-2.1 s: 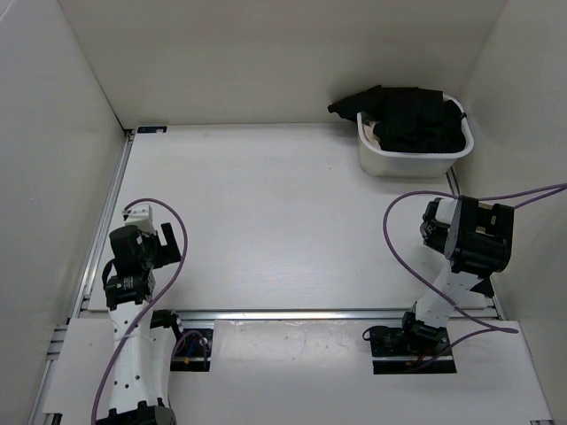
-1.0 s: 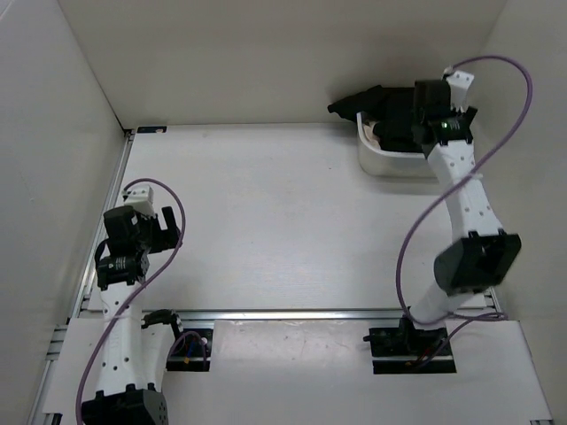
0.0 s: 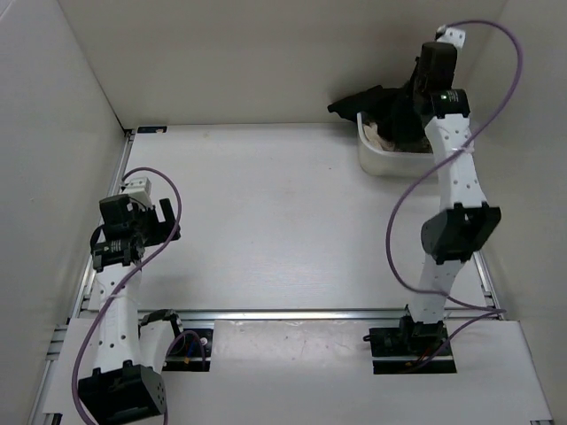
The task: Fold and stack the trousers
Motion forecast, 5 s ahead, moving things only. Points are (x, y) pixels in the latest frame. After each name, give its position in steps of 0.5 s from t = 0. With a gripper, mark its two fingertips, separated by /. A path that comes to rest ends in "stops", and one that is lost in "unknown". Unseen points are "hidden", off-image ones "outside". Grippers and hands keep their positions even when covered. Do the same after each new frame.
black trousers: (399, 108) (287, 136) (257, 223) (268, 224) (270, 222) (267, 216) (266, 212) (280, 221) (280, 221) (286, 226) (306, 252)
robot's left gripper: (149, 231)/(178, 226) (141, 213)/(171, 209) (131, 206)/(163, 202) (165, 242)/(192, 238) (194, 282)/(217, 286) (174, 260)/(174, 260) (125, 163)/(128, 162) (120, 207)/(147, 198) (136, 251)/(161, 241) (117, 246)/(117, 246) (81, 271)/(81, 271)
robot's right gripper: (418, 86)/(418, 86) (303, 48)/(303, 48) (296, 129)/(327, 124) (330, 216)/(359, 218) (317, 239)/(340, 246) (348, 226)/(348, 226) (393, 207)/(393, 207) (393, 210)/(393, 210) (398, 211)/(398, 211) (415, 211)/(415, 211) (456, 242)/(457, 243)

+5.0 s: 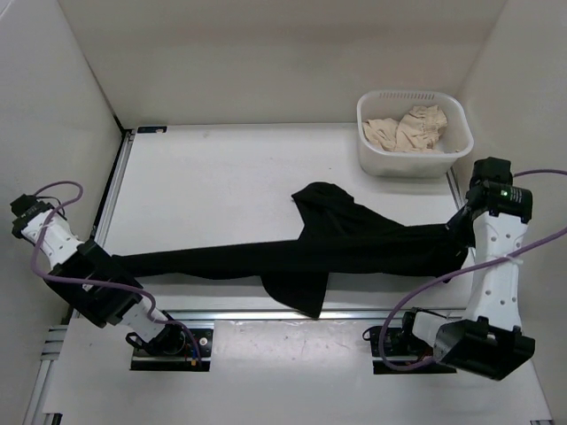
black trousers: (306, 251) (306, 268) (308, 268) (309, 267) (310, 260) (305, 263) (300, 262) (290, 256) (280, 251) stops
robot's left gripper: (81, 271)/(81, 271) (90, 304)/(110, 287) (97, 291)/(119, 275) (98, 252)/(122, 239) (198, 209)/(223, 212) (271, 225)/(291, 238) (254, 227)/(254, 227) (146, 157)/(171, 158) (127, 209)/(154, 208) (149, 201)/(174, 199) (163, 196)/(163, 196)
robot's right gripper: (456, 242)/(458, 243) (423, 229)/(457, 245) (305, 199)/(331, 191) (312, 199)/(312, 199) (339, 192)/(369, 196) (430, 232)/(459, 253) (430, 274)/(435, 278) (407, 234)/(431, 250) (419, 242)/(444, 264) (424, 224)/(448, 247) (413, 231)/(429, 246)

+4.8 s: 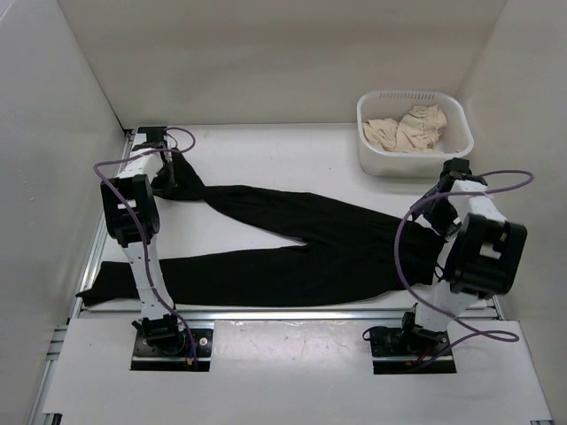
black trousers: (280, 250) (276, 253) (289, 244) (293, 241) (292, 241) (291, 241) (291, 241) (291, 241) (291, 241) (292, 251) (281, 248)
robot's left gripper: (164, 195)/(165, 195) (144, 204)/(144, 204) (105, 178)/(105, 178) (157, 220)/(182, 219) (175, 220)/(175, 220) (148, 196)/(148, 196) (142, 230)/(169, 224) (138, 228)/(161, 217) (155, 229)/(155, 229) (125, 220)/(125, 220) (151, 198)/(151, 198)
robot's right gripper: (417, 221)/(438, 241) (420, 236)/(420, 236) (452, 201)/(452, 201) (438, 209)/(438, 209) (438, 210)/(438, 210) (441, 206)/(441, 206) (435, 205)/(435, 205) (431, 209)/(431, 209) (435, 207)/(435, 207) (447, 202)/(447, 202) (432, 208)/(432, 208)

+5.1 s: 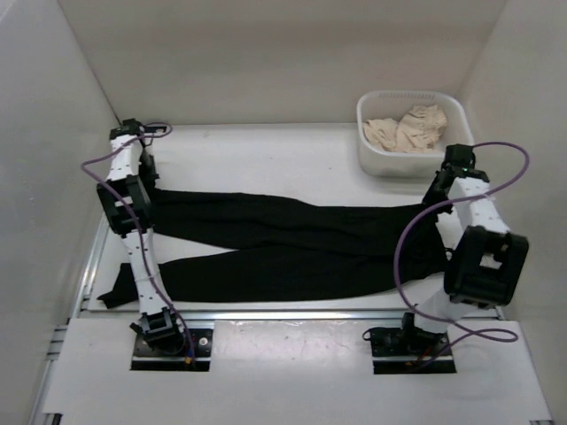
black trousers: (279, 248) (279, 244) (279, 245) (278, 245) (277, 245) (275, 244) (271, 242) (268, 239) (268, 239) (269, 242) (271, 246)
robot's left gripper: (151, 194)/(151, 194) (124, 201)/(150, 194) (107, 277)/(135, 264) (127, 311)/(141, 301) (100, 275)/(125, 257) (128, 274)/(128, 274) (123, 243)/(123, 243) (122, 232)/(128, 229) (128, 240)/(131, 239) (126, 240)/(126, 240) (125, 239)/(125, 239)
robot's right gripper: (430, 209)/(430, 209) (419, 180)/(447, 194) (428, 227)/(455, 245) (432, 255)/(432, 256) (436, 275)/(436, 276) (420, 253)/(442, 275) (431, 273)/(431, 273) (425, 261)/(440, 278) (412, 257)/(424, 273) (427, 278)/(427, 278) (427, 283)/(440, 303)

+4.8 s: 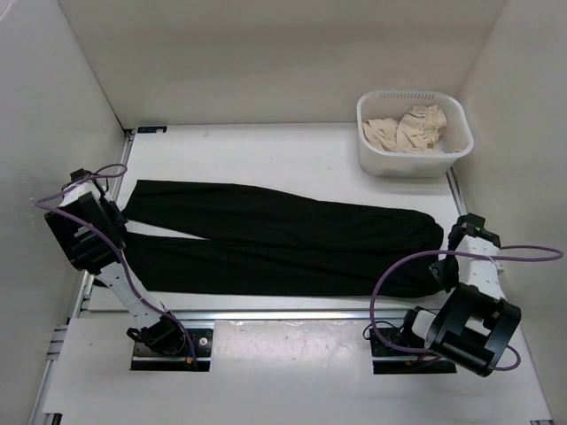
robot's left gripper: (125, 240)/(125, 240) (119, 243)/(130, 237) (109, 193)/(134, 182) (140, 180)/(161, 171) (154, 182)/(155, 181) (142, 181)/(161, 175) (145, 190)/(148, 189) (147, 189)/(147, 189) (140, 177)/(145, 176) (128, 198)/(146, 193) (141, 192)/(147, 190)
robot's right gripper: (435, 292)/(435, 292) (440, 264)/(453, 288) (449, 214)/(463, 236) (429, 208)/(442, 227) (432, 221)/(432, 221) (430, 221)/(430, 221) (428, 223)/(428, 223) (432, 220)/(432, 220) (434, 211)/(435, 212) (422, 209)/(438, 223) (425, 212)/(441, 225)

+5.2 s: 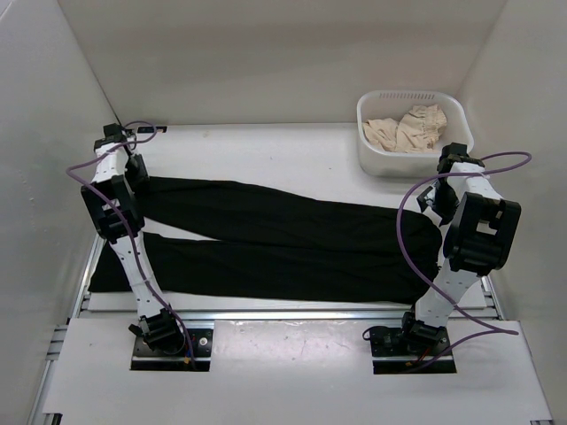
black trousers: (270, 246) (270, 246) (270, 246) (270, 246) (270, 246) (270, 247) (268, 246) (267, 246) (266, 246) (270, 255) (271, 259)
robot's left gripper: (139, 192)/(149, 189) (136, 188)/(148, 184) (143, 186)/(149, 184) (146, 184)/(146, 184) (145, 182)/(145, 182) (140, 185)/(140, 185) (134, 181)/(134, 181) (134, 183)/(134, 183) (122, 185)/(122, 185) (115, 234)/(115, 234) (115, 273)/(127, 262)
robot's right gripper: (425, 212)/(442, 225) (426, 213)/(443, 226) (426, 215)/(443, 228) (421, 211)/(439, 226) (411, 210)/(426, 225) (417, 221)/(417, 221) (425, 210)/(440, 229) (421, 232)/(421, 232) (429, 214)/(429, 214) (429, 224)/(429, 224) (422, 242)/(422, 242)

